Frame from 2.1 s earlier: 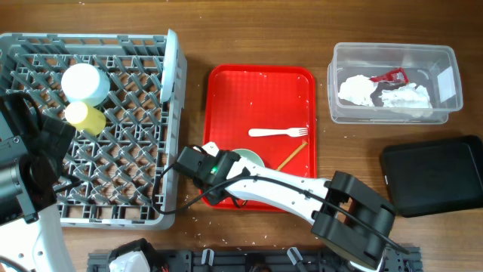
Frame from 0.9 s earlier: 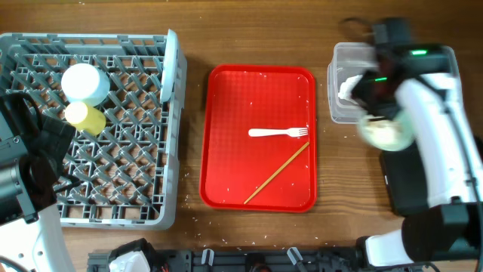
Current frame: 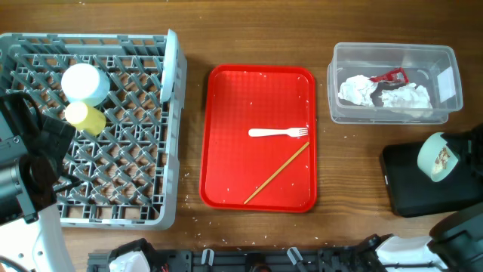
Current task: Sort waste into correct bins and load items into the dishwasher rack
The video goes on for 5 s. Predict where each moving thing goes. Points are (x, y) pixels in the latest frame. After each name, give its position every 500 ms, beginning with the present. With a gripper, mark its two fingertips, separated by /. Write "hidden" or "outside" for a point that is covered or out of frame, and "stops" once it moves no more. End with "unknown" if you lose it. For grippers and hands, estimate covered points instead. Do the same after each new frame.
mint green bowl: (438, 156) (432, 153) (440, 144) (444, 141) (444, 143) (440, 138) (352, 119) (264, 130) (230, 163) (228, 161) (223, 165)
rice and food scraps: (442, 159) (429, 176) stops
robot's right gripper: (444, 136)/(444, 136) (450, 138)/(450, 138) (458, 134)/(458, 135) (464, 131)/(463, 131) (468, 135)/(468, 135) (465, 134)/(465, 134) (364, 92)/(364, 93) (245, 135)/(245, 135) (211, 171)/(212, 171) (212, 166)/(213, 165) (217, 140)/(246, 138)

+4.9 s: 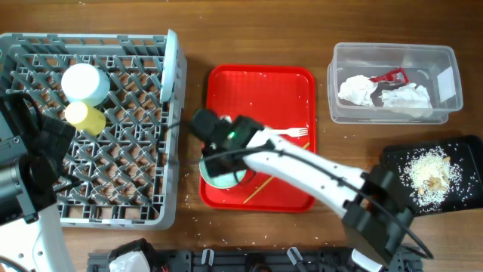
white plastic fork: (278, 132) (278, 132) (279, 133) (279, 137) (280, 141) (230, 112) (169, 170) (156, 185) stops
wooden chopstick: (276, 173) (276, 173) (276, 173) (276, 173) (276, 173) (276, 173) (276, 173) (276, 173) (276, 173) (274, 172) (234, 149)
robot's right gripper: (214, 168)/(229, 164) (265, 114)/(282, 131) (271, 125)/(279, 144) (279, 137)/(283, 145) (280, 139)/(282, 141) (224, 108)/(226, 110) (145, 160)/(157, 161) (200, 124)/(239, 132) (288, 157)/(298, 164) (283, 165)/(284, 165) (253, 135)/(253, 136)

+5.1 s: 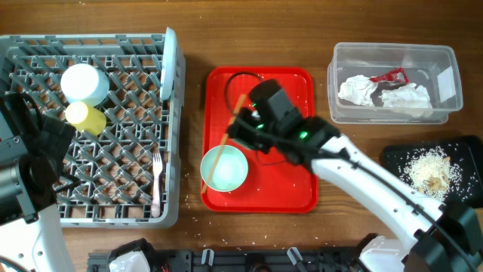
wooden chopstick: (223, 144) (155, 171) hidden hidden hidden hidden hidden hidden hidden hidden hidden
robot's left gripper: (29, 179)/(52, 132) (29, 179)/(52, 132) (29, 179)/(52, 132) (29, 179)/(52, 132) (29, 179)/(52, 132) (34, 177)/(56, 130) (153, 164)/(181, 140) (219, 164)/(251, 160) (237, 168)/(260, 169) (246, 168)/(260, 168) (245, 170)/(254, 170)
robot's right gripper: (228, 130)/(229, 131) (155, 160)/(156, 160) (154, 158)/(170, 156) (246, 126)/(283, 132) (359, 116)/(393, 147) (368, 116)/(402, 148) stops

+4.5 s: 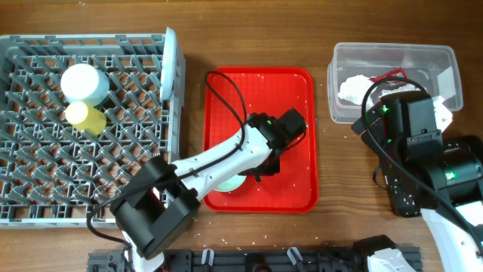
mint green bowl: (226, 168) (222, 163) (219, 159) (196, 150) (111, 128) (109, 129) (107, 136) (106, 137) (101, 149) (94, 162) (94, 162)
robot's left gripper: (246, 168)/(260, 168) (245, 170)/(254, 170) (246, 173)/(246, 173) (222, 139)/(222, 139) (121, 111)/(121, 111) (100, 116)/(100, 116) (97, 121)/(97, 121) (99, 126)/(99, 126) (73, 152)/(74, 146) (57, 161)/(58, 160) (86, 142)/(87, 142)

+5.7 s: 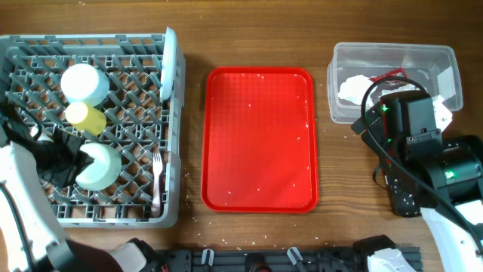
robot's left gripper: (94, 158)/(94, 158) (180, 176)/(211, 162) (156, 213)/(191, 216) (152, 177)/(189, 186) (133, 151)/(171, 152) (125, 142)/(166, 144) (121, 143)/(161, 144) stops
robot's right gripper: (368, 116)/(402, 148) (368, 116)/(402, 148) (369, 117)/(402, 148) (368, 116)/(402, 148) (369, 117)/(402, 148) (369, 116)/(402, 148) (369, 116)/(402, 148) (374, 118)/(407, 151) (356, 126)/(382, 136) (350, 135)/(382, 135) (345, 140)/(387, 136)

